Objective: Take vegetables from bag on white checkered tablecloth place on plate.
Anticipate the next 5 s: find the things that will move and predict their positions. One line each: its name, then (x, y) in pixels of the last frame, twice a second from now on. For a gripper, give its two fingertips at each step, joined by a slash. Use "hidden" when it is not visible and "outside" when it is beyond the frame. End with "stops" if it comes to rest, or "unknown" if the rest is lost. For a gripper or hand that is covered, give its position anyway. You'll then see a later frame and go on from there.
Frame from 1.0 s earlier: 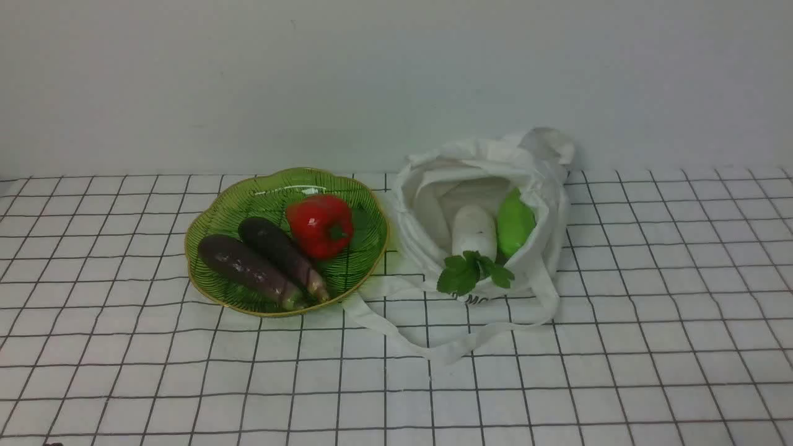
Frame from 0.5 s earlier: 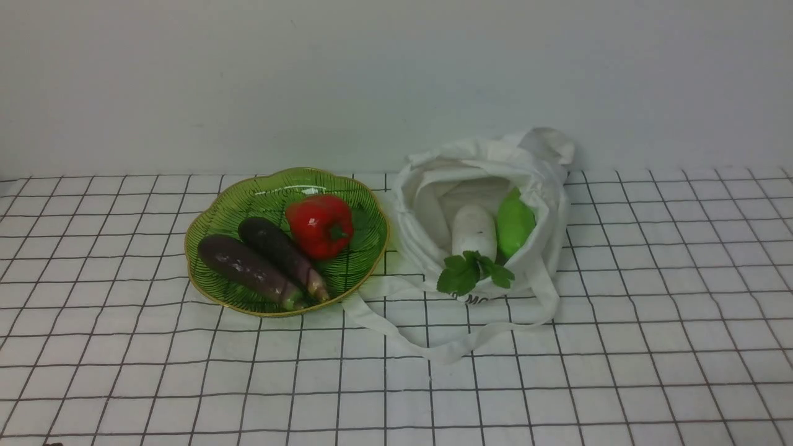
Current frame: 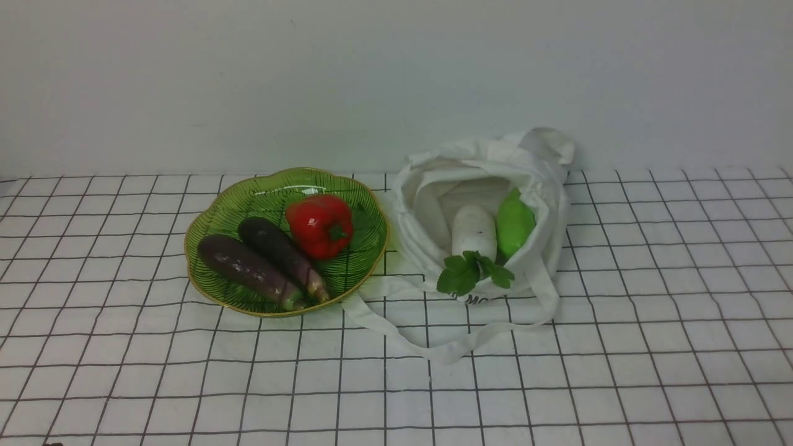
green cucumber: (514, 224) (514, 224) (514, 224) (514, 224) (514, 224) (513, 227) (512, 229) (503, 233) (489, 236) (475, 240) (364, 212)
robot's right gripper: outside outside outside (749, 362)/(750, 362) (579, 264)/(584, 263) (476, 204)/(512, 202) (497, 236)/(534, 234) (506, 237)/(538, 236) (517, 196)/(554, 197) (460, 222)/(498, 223) (341, 208)/(374, 205)

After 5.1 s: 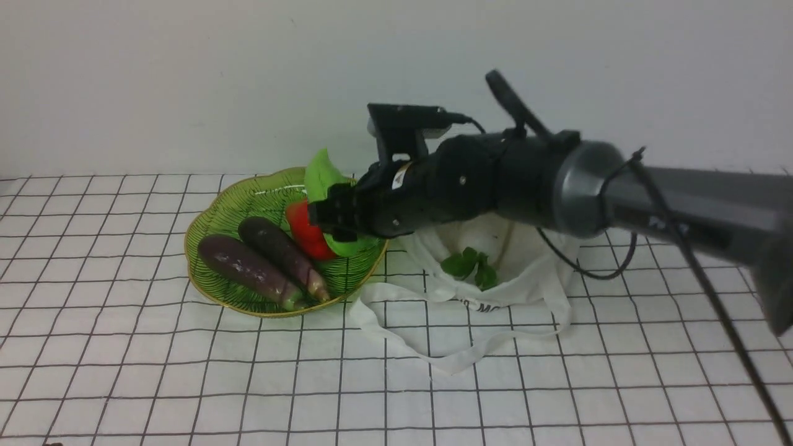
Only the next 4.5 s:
green cucumber: (337, 204) (336, 243) stops
red bell pepper: (320, 227) (300, 211) stops
robot's right gripper: (329, 220)/(361, 217) (315, 221)/(373, 204) (522, 77)/(546, 59) (755, 259)/(755, 259) (679, 335)/(679, 335) (695, 336)/(695, 336) outside outside stops

